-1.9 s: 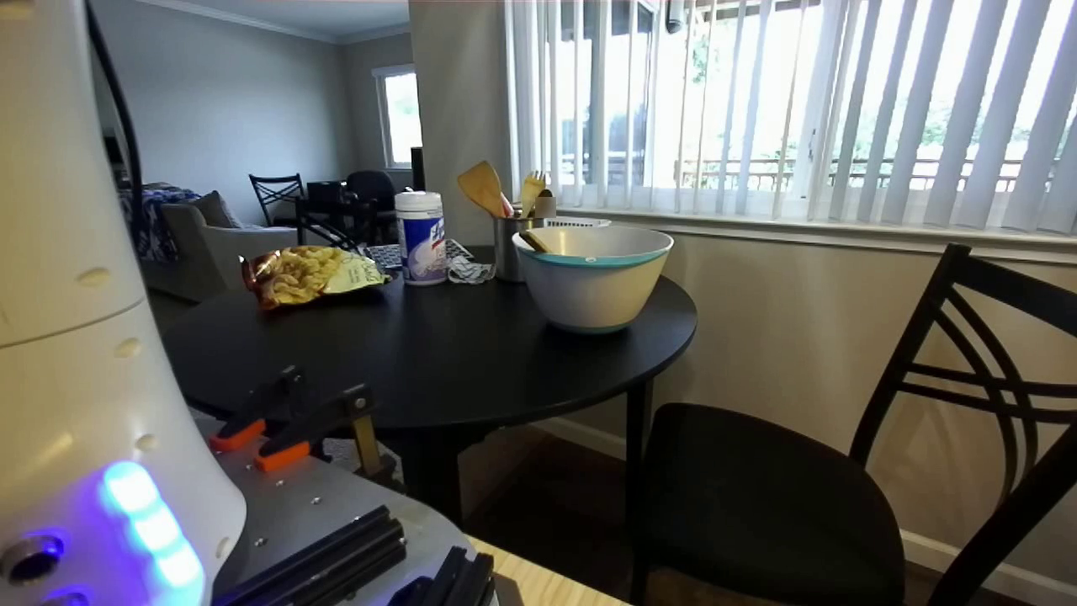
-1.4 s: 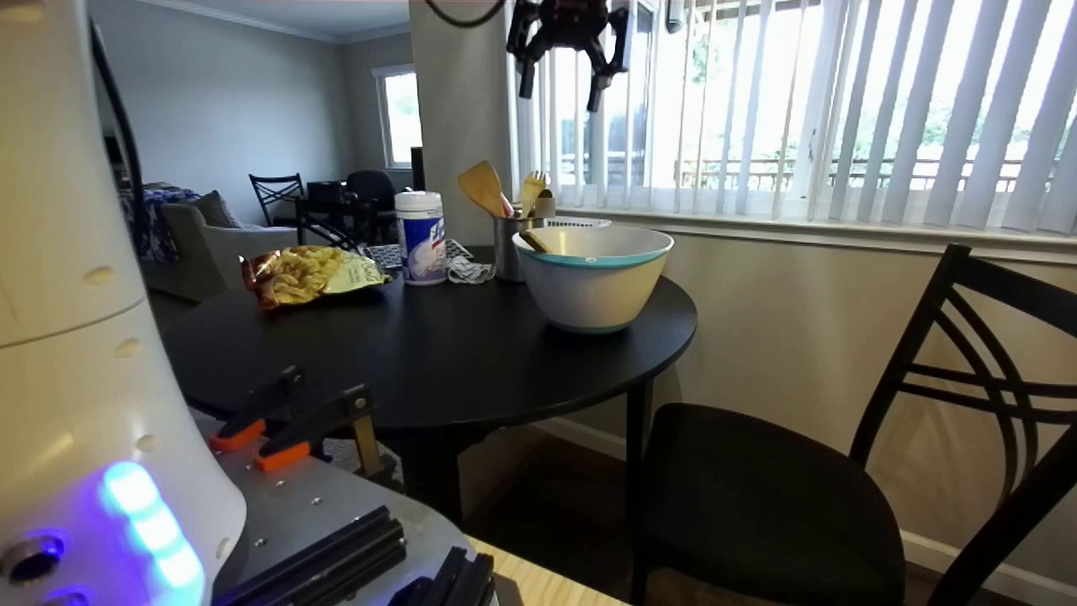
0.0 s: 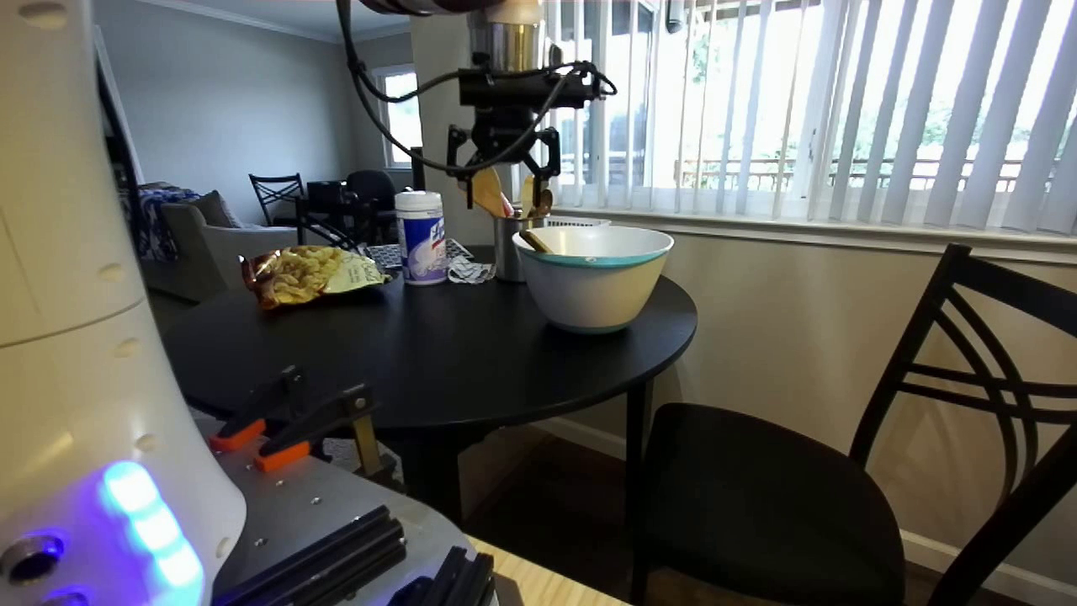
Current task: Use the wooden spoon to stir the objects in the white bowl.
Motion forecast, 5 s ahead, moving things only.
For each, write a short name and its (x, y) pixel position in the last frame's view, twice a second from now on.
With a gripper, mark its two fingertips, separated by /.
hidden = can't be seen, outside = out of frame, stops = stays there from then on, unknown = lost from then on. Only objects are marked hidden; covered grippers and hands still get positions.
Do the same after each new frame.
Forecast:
gripper: (533, 206)/(472, 207) (531, 206)/(472, 211) (542, 198)/(487, 211) (543, 192)/(498, 217) (563, 202)/(523, 231) (564, 201)/(527, 231) (554, 207)/(516, 237) (546, 209)/(507, 239) (544, 224)/(509, 249) (540, 229)/(518, 245) (534, 231)/(526, 237)

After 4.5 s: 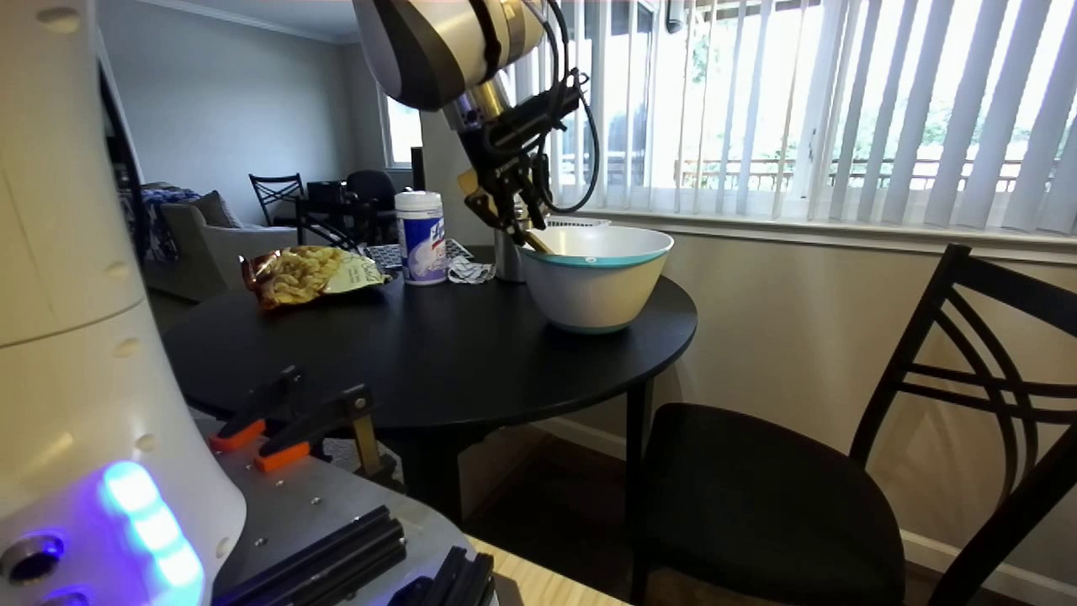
wooden spoon: (569, 271) (570, 268) (577, 258) (588, 230) (594, 197) (609, 153) (594, 175) (570, 213) (550, 228) (537, 229) (546, 234)
gripper: (539, 229)/(520, 244) (534, 231)/(526, 237) (546, 215)/(540, 220) (565, 174)/(560, 178) (571, 123)/(566, 126) (594, 44)/(589, 46) (587, 99)/(581, 99) (572, 146)/(566, 146) (548, 155)/(543, 154) (526, 162)/(521, 162) (519, 178)/(514, 179)

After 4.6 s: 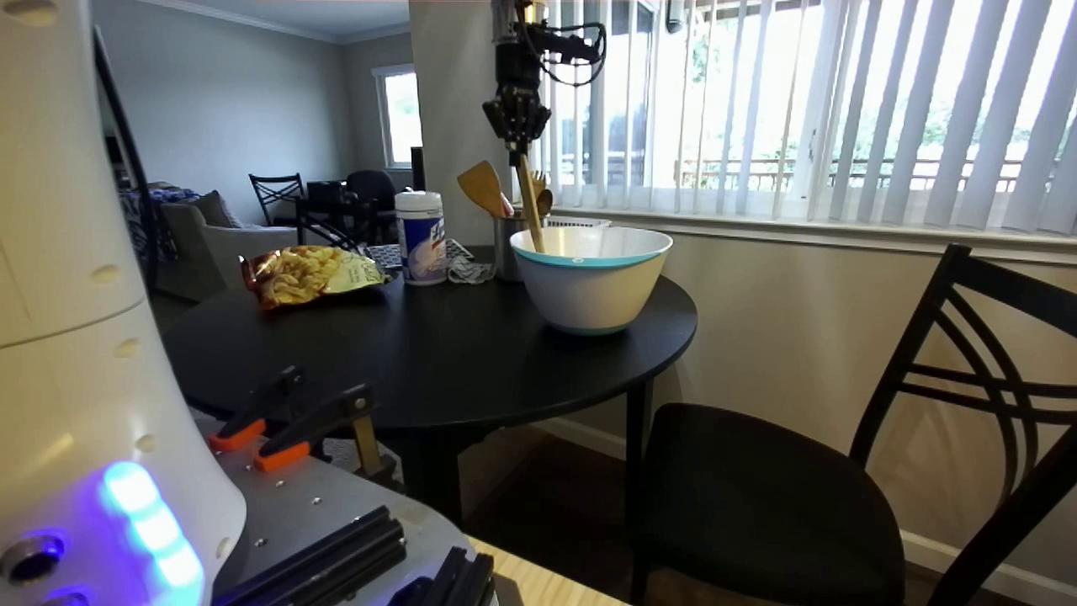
wooden spoon: (535, 229) (549, 235) (566, 235) (582, 234) (586, 233) (589, 233) (588, 233) (553, 236) (528, 237) (529, 237) (557, 236)
gripper: (521, 166)/(516, 166) (522, 180)/(518, 181) (544, 180)/(540, 182) (560, 174)/(556, 176) (602, 161)/(597, 163) (595, 168)/(590, 170) (579, 168)/(573, 169) (527, 172)/(522, 173) (489, 178)/(485, 179) (490, 178)/(486, 180) (535, 171)/(530, 173)

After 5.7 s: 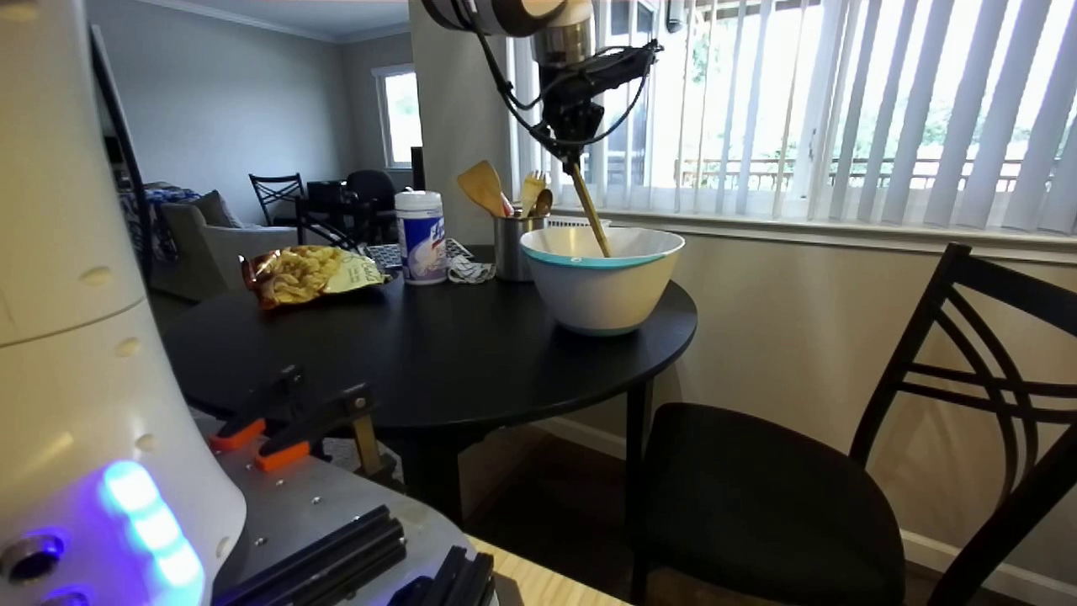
wooden spoon: (599, 234) (580, 232) (555, 233) (531, 233) (525, 228) (524, 224) (537, 226) (548, 227) (567, 227) stops
gripper: (573, 171)/(568, 174) (561, 170)/(555, 171) (532, 169)/(527, 170) (490, 169)/(485, 170) (484, 158)/(479, 158) (494, 148)/(488, 149) (518, 155)/(512, 155) (534, 152)/(529, 153) (557, 157)/(551, 158) (563, 160)/(557, 161) (568, 151)/(562, 152)

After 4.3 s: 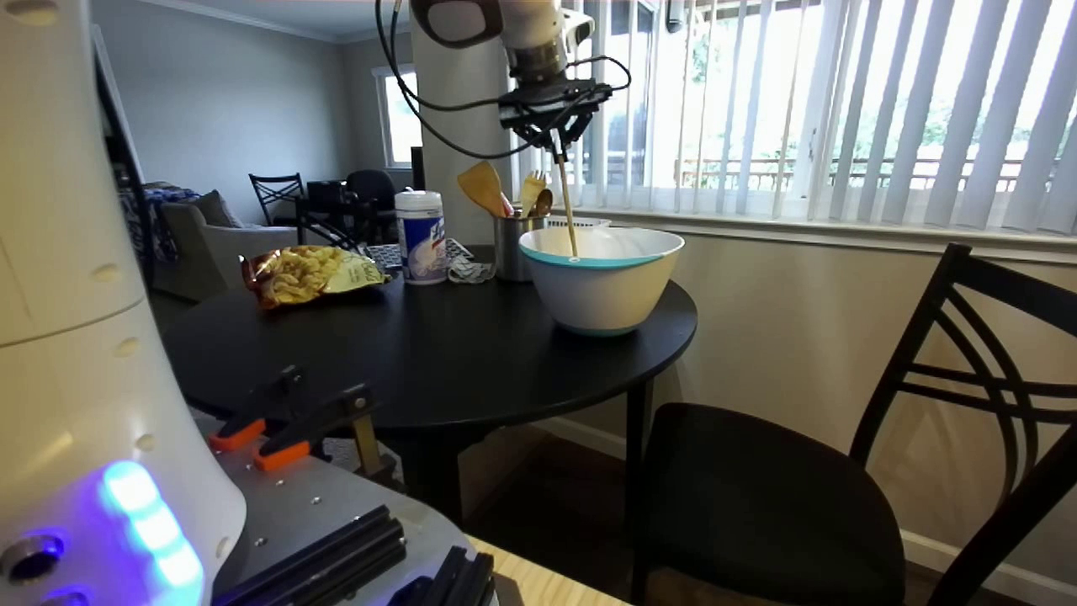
wooden spoon: (570, 227) (569, 229) (582, 231) (597, 232) (611, 234) (590, 234) (584, 233) (578, 233) (572, 232) (565, 232) (554, 234)
gripper: (562, 160)/(557, 161) (565, 159)/(559, 159) (578, 140)/(572, 141) (604, 140)/(598, 141) (606, 163)/(600, 164) (583, 163)/(578, 165) (546, 148)/(541, 149) (563, 166)/(557, 167) (567, 165)/(561, 166) (561, 166)/(555, 166) (542, 165)/(537, 166)

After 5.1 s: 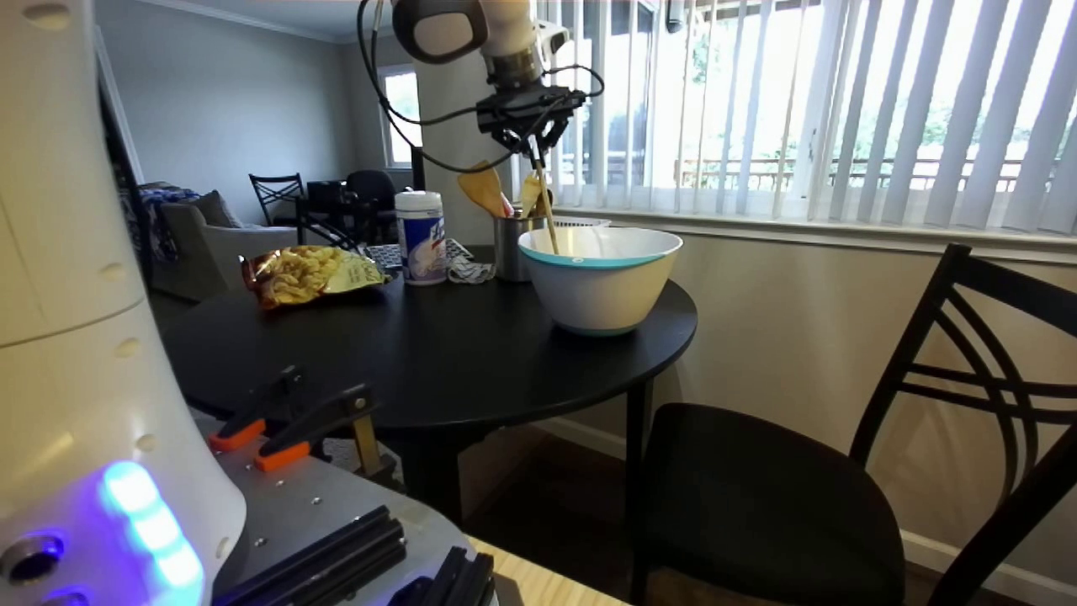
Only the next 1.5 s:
wooden spoon: (552, 234) (553, 235) (568, 253) (575, 259)
gripper: (540, 165)/(534, 166) (539, 168)/(533, 170) (547, 179)/(523, 186) (558, 173)/(512, 185)

